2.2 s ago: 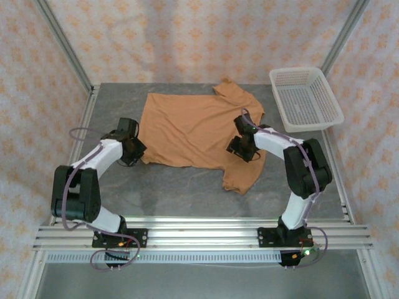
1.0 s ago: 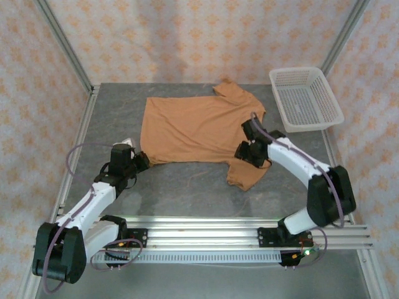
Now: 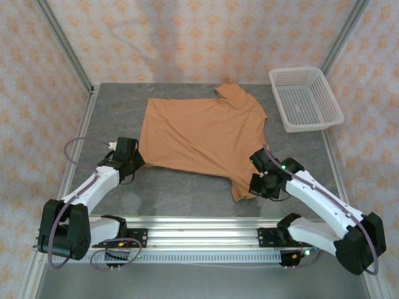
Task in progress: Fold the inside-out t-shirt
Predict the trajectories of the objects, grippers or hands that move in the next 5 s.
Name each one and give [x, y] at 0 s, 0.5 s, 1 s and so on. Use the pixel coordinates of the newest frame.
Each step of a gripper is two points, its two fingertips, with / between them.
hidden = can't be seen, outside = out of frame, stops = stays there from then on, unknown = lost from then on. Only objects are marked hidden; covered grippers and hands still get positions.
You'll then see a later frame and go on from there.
orange t-shirt: [209, 137] [209, 141] [209, 143] [209, 143] [209, 143] [205, 123] [199, 98] [193, 108] [202, 128] [206, 81] [201, 96]
robot's left gripper: [135, 161]/[135, 161] [135, 159]/[136, 159] [136, 159]/[136, 159] [136, 160]/[136, 160] [137, 160]/[137, 160] [133, 131]/[133, 131] [112, 67]/[113, 67] [90, 65]/[91, 64] [123, 59]/[123, 59] [101, 16]/[101, 16] [124, 112]/[124, 111]
robot's right gripper: [256, 192]/[257, 192] [253, 198]/[265, 202] [253, 199]/[253, 199] [250, 200]/[263, 206] [252, 200]/[256, 202] [262, 152]/[262, 152] [280, 75]/[280, 75] [299, 73]/[299, 73] [276, 59]/[276, 59] [293, 27]/[293, 27] [267, 109]/[267, 109]

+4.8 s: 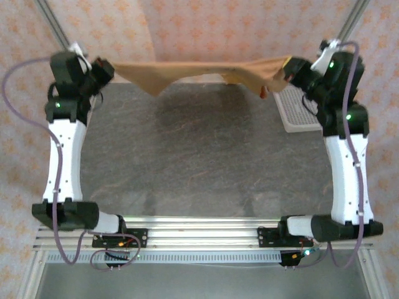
orange t-shirt: [201, 72] [202, 130] [202, 147] stops
robot's left gripper: [109, 64]/[109, 64] [135, 159]/[135, 158] [132, 154]/[132, 154] [132, 152]/[134, 150] [131, 144]/[144, 137] [132, 148]/[144, 142] [132, 148]/[143, 142] [133, 152]/[144, 146] [134, 155]/[145, 150] stops
robot's right gripper: [287, 61]/[287, 61] [260, 163]/[260, 163] [261, 158]/[261, 158] [253, 147]/[256, 150] [246, 149]/[252, 152] [246, 156]/[251, 159] [246, 148]/[246, 148] [232, 130]/[240, 135] [241, 145]/[248, 147] [243, 149]/[243, 149] [239, 133]/[239, 133]

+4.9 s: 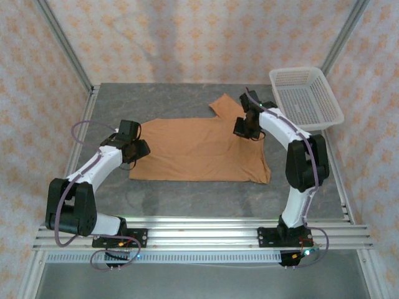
robot's left gripper: [135, 155]/[145, 150] [135, 155]/[145, 150] [137, 161]/[147, 156] [132, 114]/[142, 109] [137, 117]/[148, 113] [138, 122]/[149, 120] [143, 122]/[144, 122] [144, 120]/[144, 120] [142, 125]/[152, 122] [141, 143]/[151, 140] [143, 124]/[153, 122]
robot's right gripper: [241, 136]/[241, 136] [234, 133]/[244, 136] [237, 145]/[247, 149] [232, 104]/[242, 110] [223, 91]/[229, 97] [226, 96]/[228, 99] [229, 101]/[229, 101] [226, 89]/[236, 92] [225, 111]/[236, 113] [226, 130]/[236, 132] [226, 114]/[237, 116]

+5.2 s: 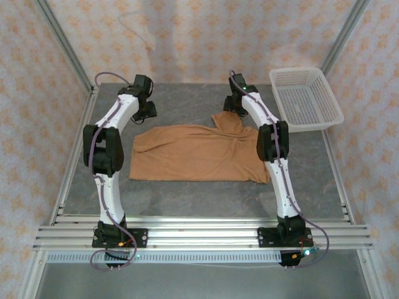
orange t-shirt: [201, 152] [201, 152] [201, 152] [201, 152] [201, 152] [201, 151] [200, 147] [199, 142] [197, 147] [195, 154] [195, 156]
robot's left gripper: [141, 117]/[151, 114] [138, 124]/[148, 121] [145, 129]/[150, 127] [145, 129]/[156, 126] [141, 130]/[154, 127] [146, 132]/[147, 132] [147, 109]/[147, 109] [148, 118]/[148, 118] [145, 129]/[145, 129] [144, 143]/[145, 143] [135, 125]/[146, 122]
robot's right gripper: [228, 109]/[238, 110] [232, 112]/[232, 112] [232, 116]/[232, 116] [231, 113]/[231, 113] [231, 113]/[231, 113] [230, 113]/[230, 113] [231, 97]/[231, 97] [226, 86]/[226, 86] [231, 113]/[231, 113] [235, 157]/[236, 158] [232, 145]/[240, 147]

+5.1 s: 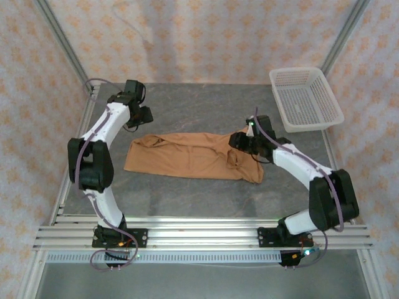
robot's left gripper: [136, 123]/[147, 120] [144, 136]/[154, 133] [149, 124]/[149, 124] [145, 116]/[146, 116] [129, 135]/[142, 132] [136, 145]/[146, 140] [138, 149]/[148, 143] [135, 145]/[145, 140] [143, 145]/[152, 143] [143, 146]/[148, 145] [143, 146]/[143, 146]
robot's right gripper: [231, 141]/[239, 144] [221, 136]/[229, 139] [224, 139]/[231, 143] stops

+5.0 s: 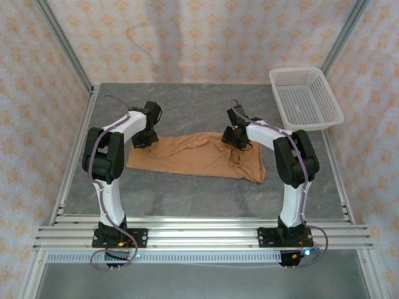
robot's left gripper: [143, 146]/[143, 146] [148, 105]/[148, 105] [142, 122]/[142, 122] [136, 133]/[136, 133] [135, 143]/[135, 143] [136, 145]/[136, 145] [135, 142]/[135, 141] [130, 140]/[131, 140] [123, 140]/[134, 136] [151, 139]/[160, 134] [137, 147]/[145, 140]
robot's right gripper: [226, 140]/[234, 143] [225, 132]/[233, 135] [226, 134]/[234, 136] [230, 146]/[238, 149] [228, 151]/[238, 155] [219, 155]/[230, 156] [228, 155]/[228, 155] [232, 152]/[232, 152] [226, 158]/[238, 159] [231, 148]/[241, 153] [236, 142]/[255, 149]

